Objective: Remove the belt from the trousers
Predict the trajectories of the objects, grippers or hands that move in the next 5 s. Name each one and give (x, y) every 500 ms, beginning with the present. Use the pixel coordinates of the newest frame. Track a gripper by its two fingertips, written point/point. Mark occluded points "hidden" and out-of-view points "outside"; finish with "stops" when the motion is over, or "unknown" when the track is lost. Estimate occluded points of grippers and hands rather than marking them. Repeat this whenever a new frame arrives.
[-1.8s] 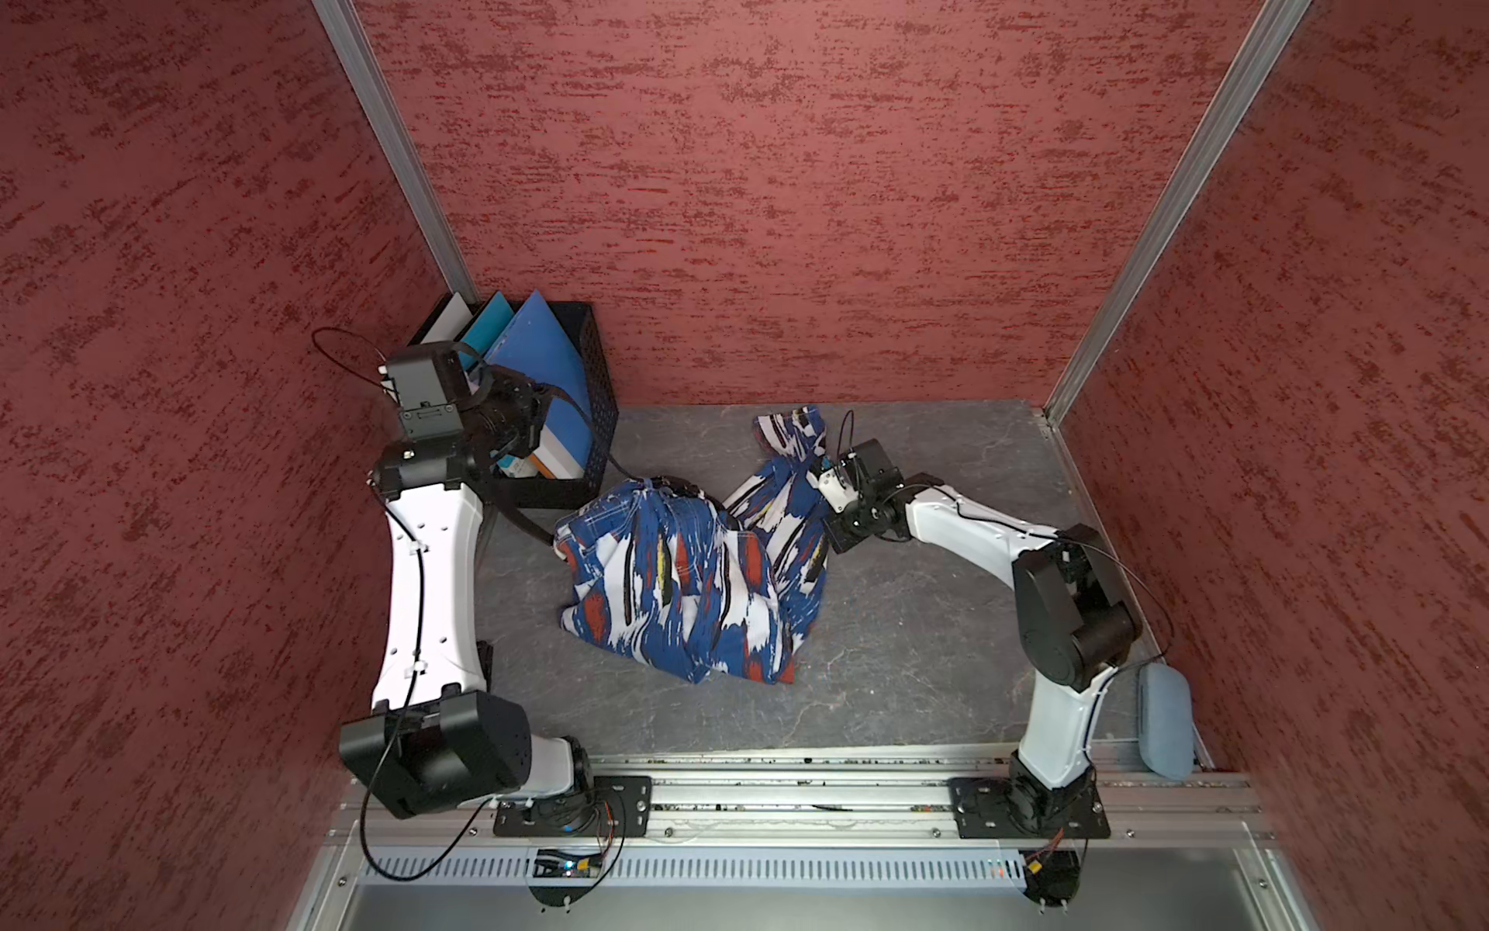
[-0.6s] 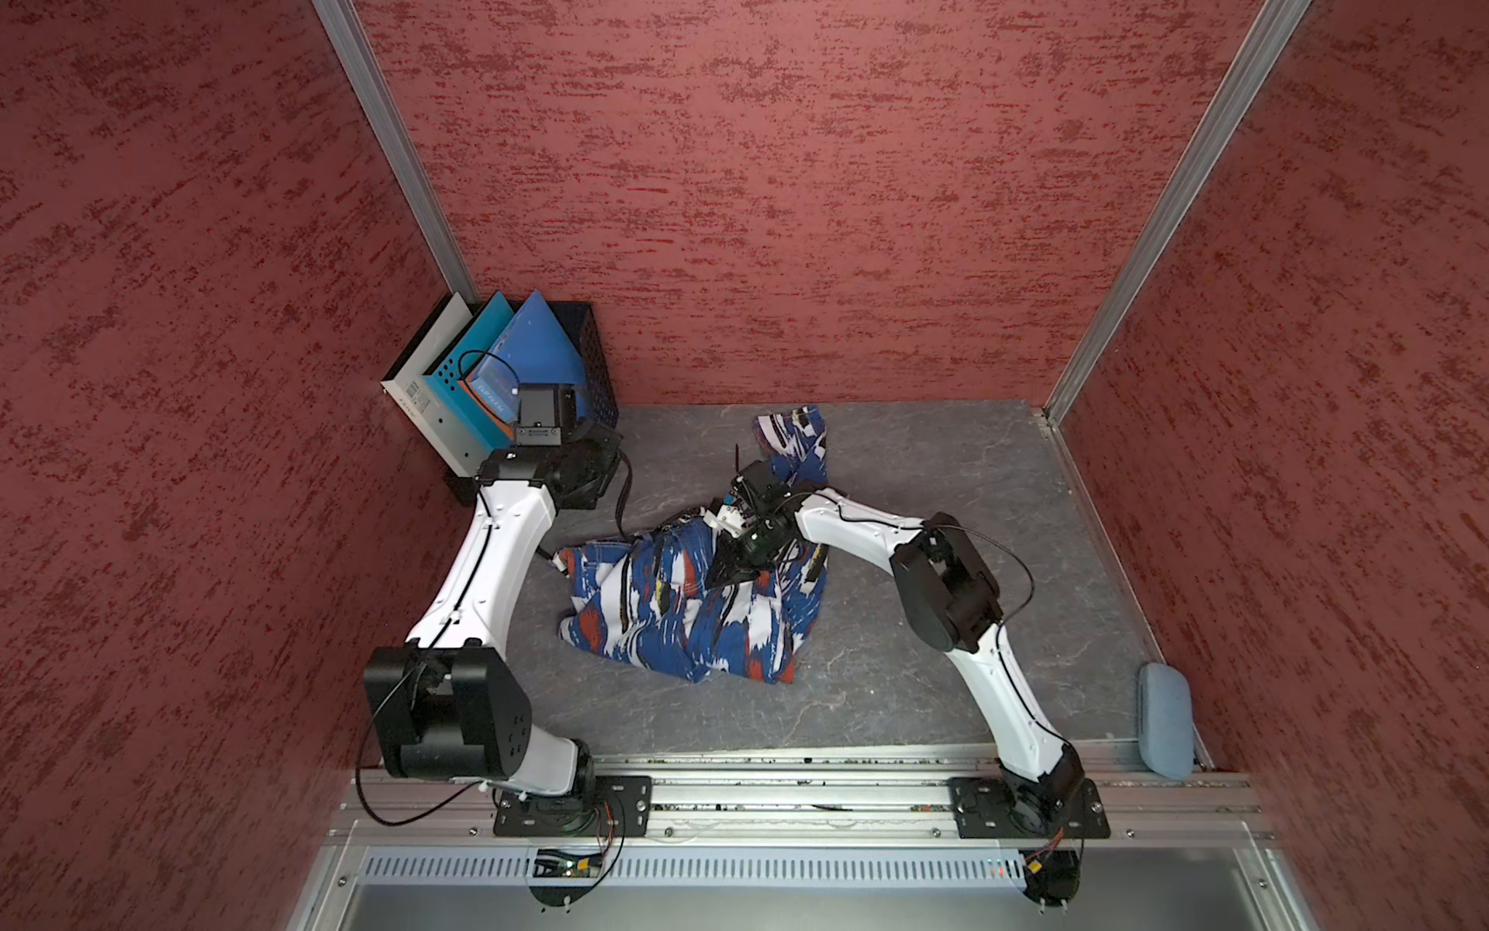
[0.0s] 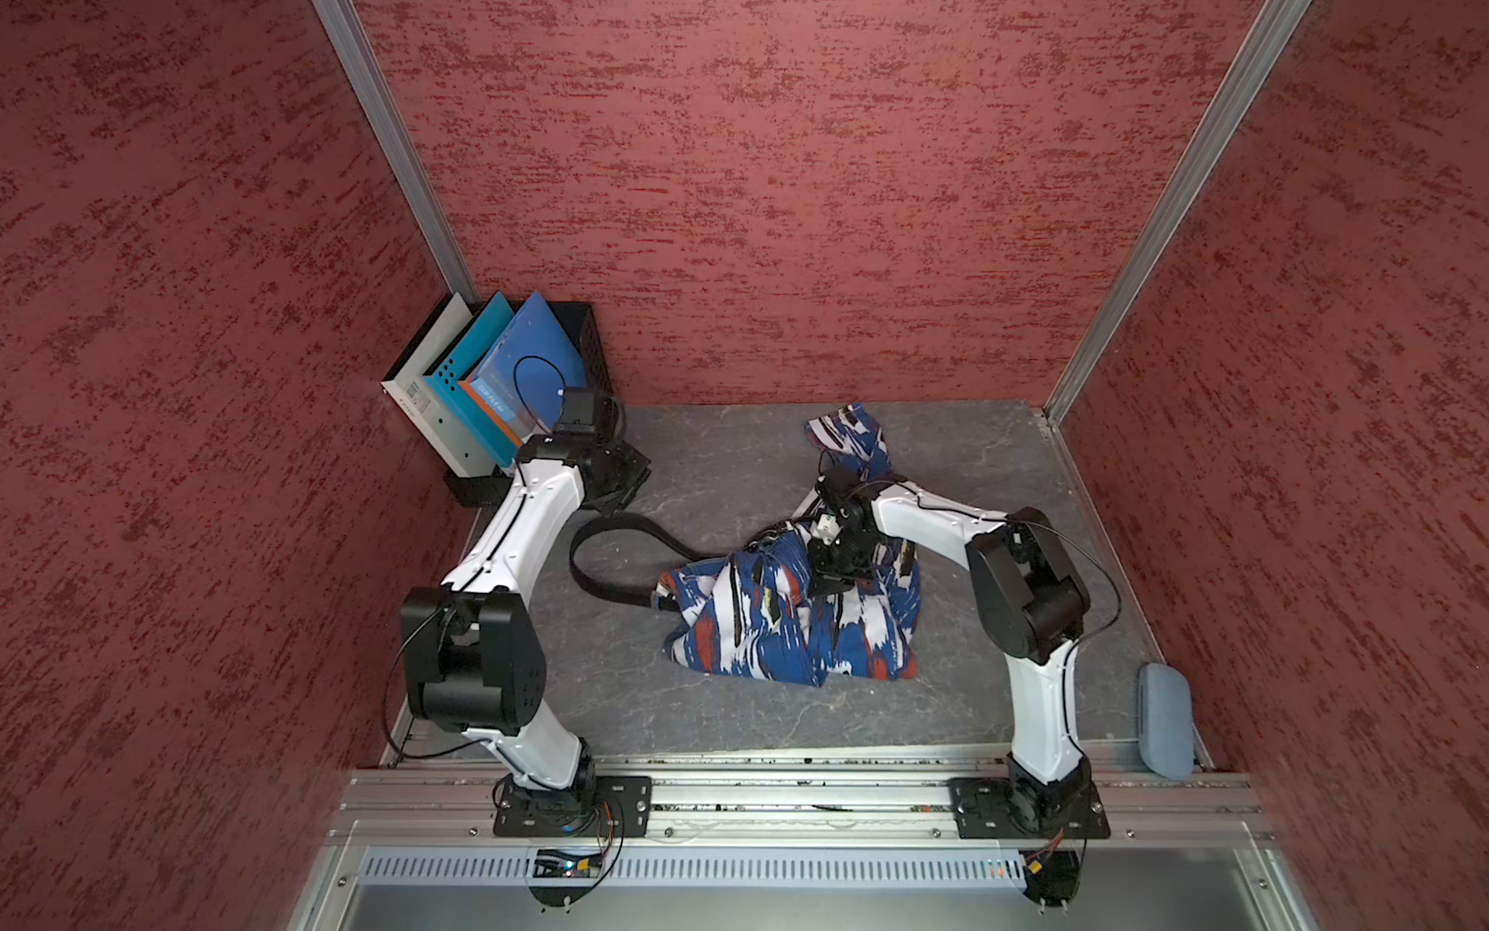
robot's left gripper: (634, 492)/(645, 477) (691, 538)/(706, 528) (688, 554)/(703, 545) (678, 560)/(688, 546) (683, 554)/(692, 540) (684, 549)/(694, 535) (686, 545)/(696, 531) (690, 542)/(700, 527) (696, 526)/(705, 511) (694, 538)/(704, 524) (705, 549)/(705, 548)
robot's right gripper: (813, 597)/(819, 598) (826, 576)/(835, 576) (787, 520)/(798, 514) (757, 522)/(766, 513) (753, 534)/(761, 525) (750, 540)/(758, 530) (752, 536)/(759, 526) stops

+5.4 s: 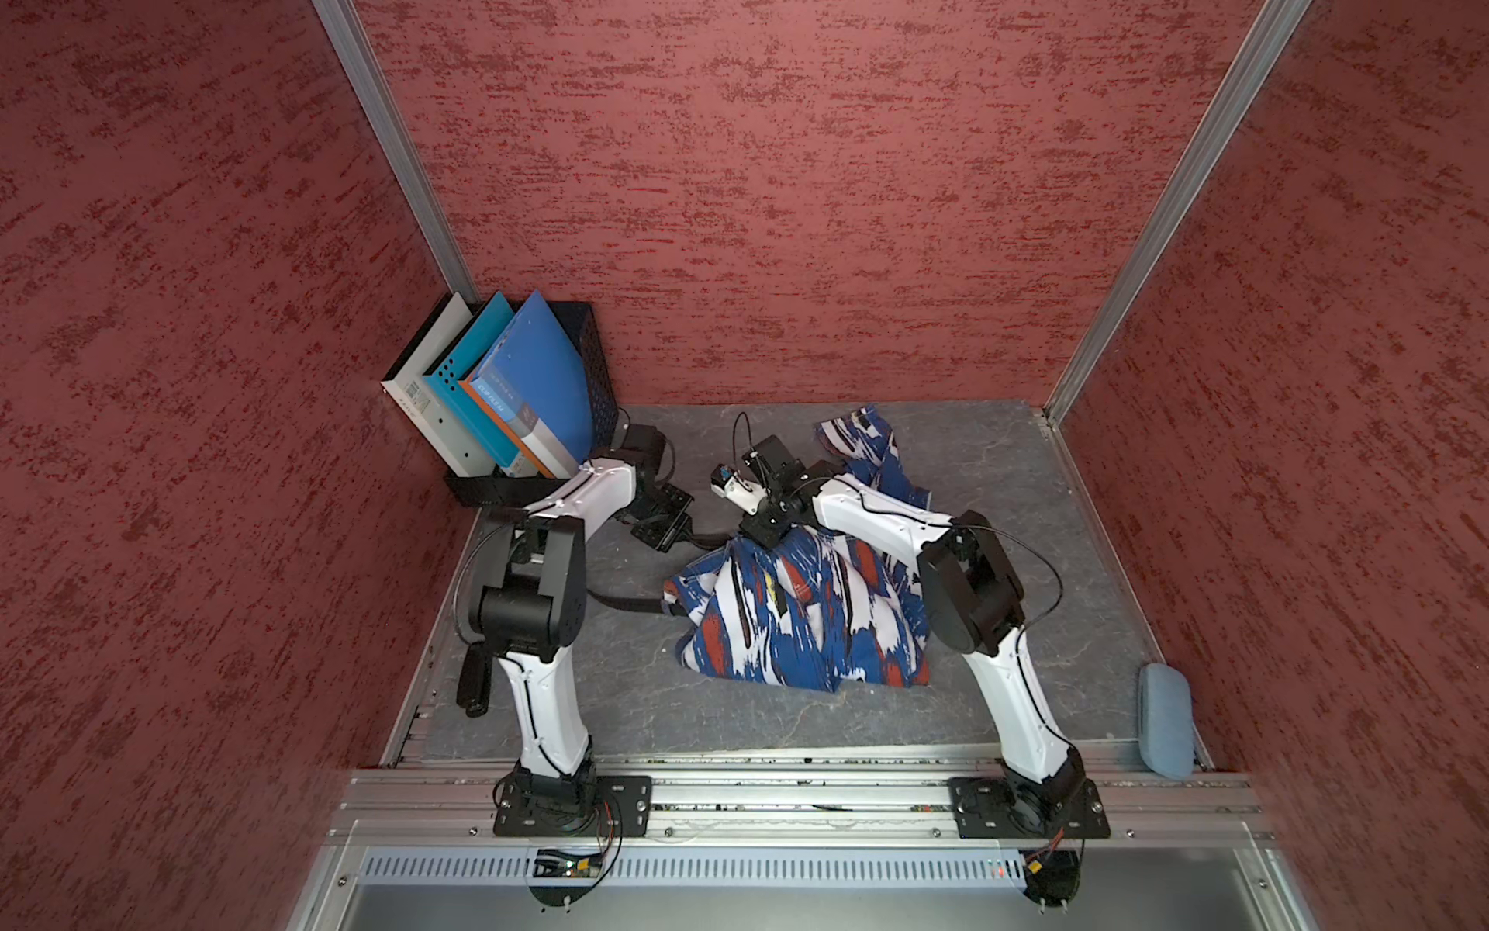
black belt: (668, 542) (651, 535) (665, 533) (699, 524) (707, 521) (707, 521) (707, 521) (707, 521) (707, 519) (715, 480) (711, 444)
blue, white and red patterned trousers: (817, 584) (799, 600) (814, 606) (817, 607) (817, 607) (817, 607) (817, 607) (817, 607) (818, 607) (819, 565) (839, 556)
robot's left gripper: (687, 538)/(688, 537) (614, 512)/(615, 511) (599, 529)/(614, 495) (676, 494)/(694, 469) (787, 503)/(804, 486) (775, 519)/(796, 503) (775, 534)/(795, 515) (782, 542)/(799, 524) (788, 527)/(789, 525) (750, 441)/(752, 438) (540, 382)/(541, 377)
robot's right gripper: (754, 528)/(755, 527) (756, 530)/(757, 529) (764, 527)/(765, 525) (774, 480)/(794, 463) (890, 524)/(921, 519) (858, 565)/(885, 567) (863, 573)/(864, 573) (864, 574)/(864, 574) (865, 571)/(865, 571) (868, 499)/(868, 499) (909, 492)/(909, 492)

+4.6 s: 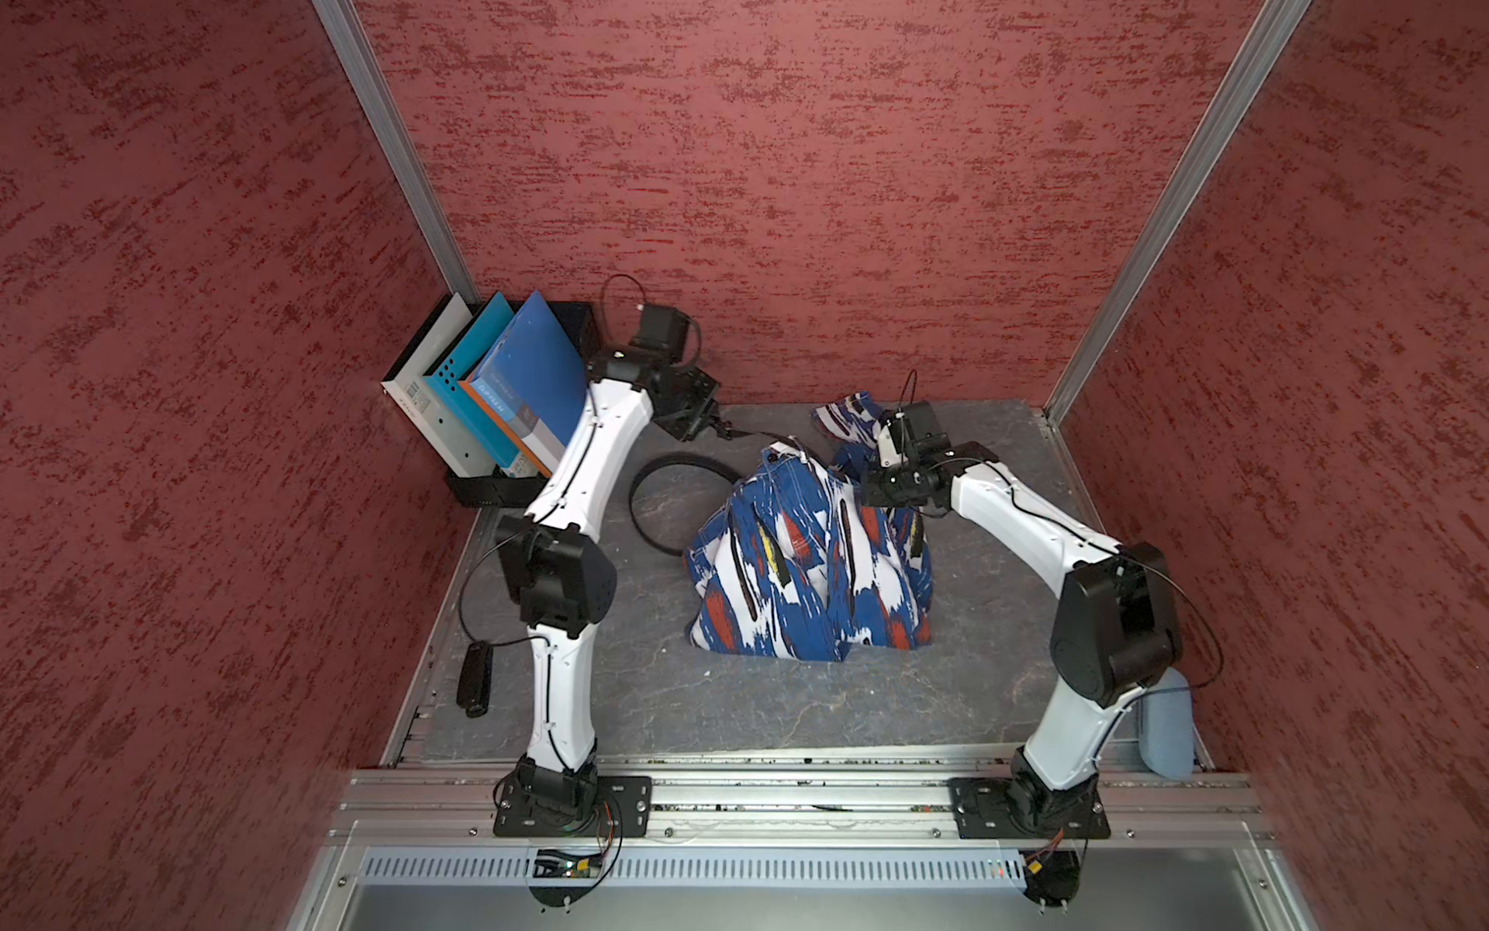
black belt: (717, 470) (710, 438) (725, 487) (740, 536) (744, 570) (733, 580) (724, 585) (717, 589) stops
blue, white and red patterned trousers: (819, 554) (845, 556) (862, 557) (880, 558) stops
robot's left gripper: (712, 417)/(714, 414) (507, 381)/(508, 377) (431, 330)/(434, 326) (492, 356)/(495, 352) (652, 451)/(656, 449) (606, 512)/(614, 508) (610, 477)/(636, 464) (803, 486)/(821, 465) (817, 484)/(845, 478) (796, 499)/(823, 513) (806, 497)/(828, 511)
robot's right gripper: (869, 490)/(870, 490) (915, 492)/(916, 492) (947, 490)/(948, 490) stops

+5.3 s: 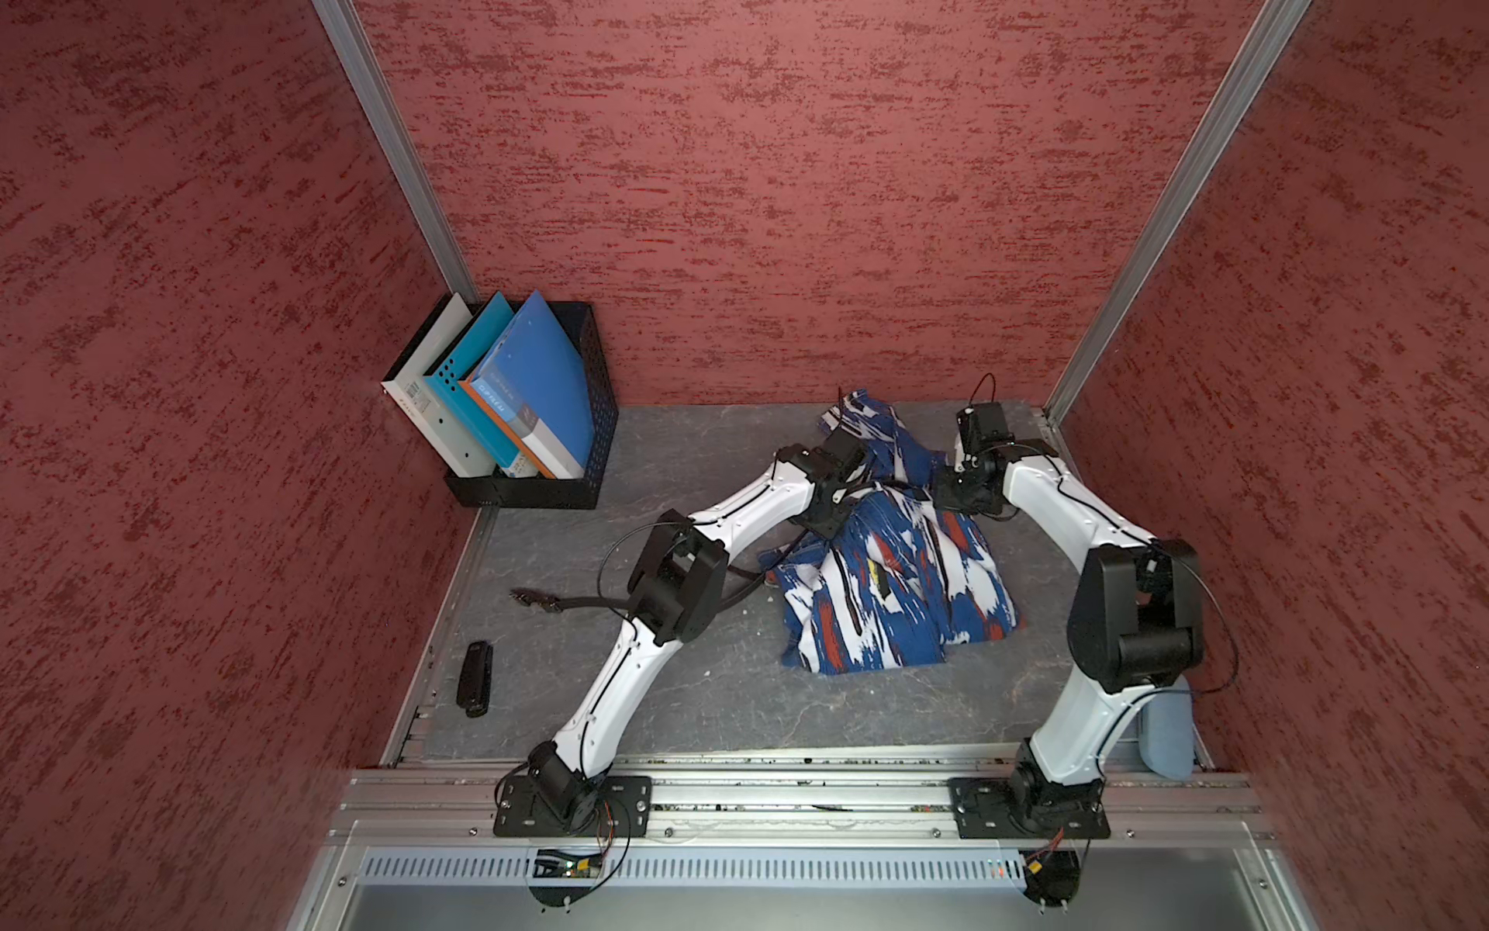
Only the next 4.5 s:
black belt: (712, 591) (721, 568) (633, 396) (616, 457) (643, 481) (655, 498) stops
robot's left gripper: (811, 517)/(828, 528) (804, 480)/(805, 481) (574, 331)/(577, 330) (562, 352)/(565, 352) (642, 419)/(644, 418) (670, 420)/(696, 419) (656, 414)/(707, 408) (592, 519)/(651, 515) (583, 537)/(637, 532) (582, 518)/(635, 514)
robot's right gripper: (950, 501)/(951, 501) (948, 500)/(948, 500) (940, 495)/(941, 495) (941, 492)/(942, 492) (941, 494)/(942, 494) (946, 495)/(946, 495) (946, 497)/(950, 497) (940, 472)/(997, 476) (944, 539)/(999, 533) (937, 527)/(991, 524)

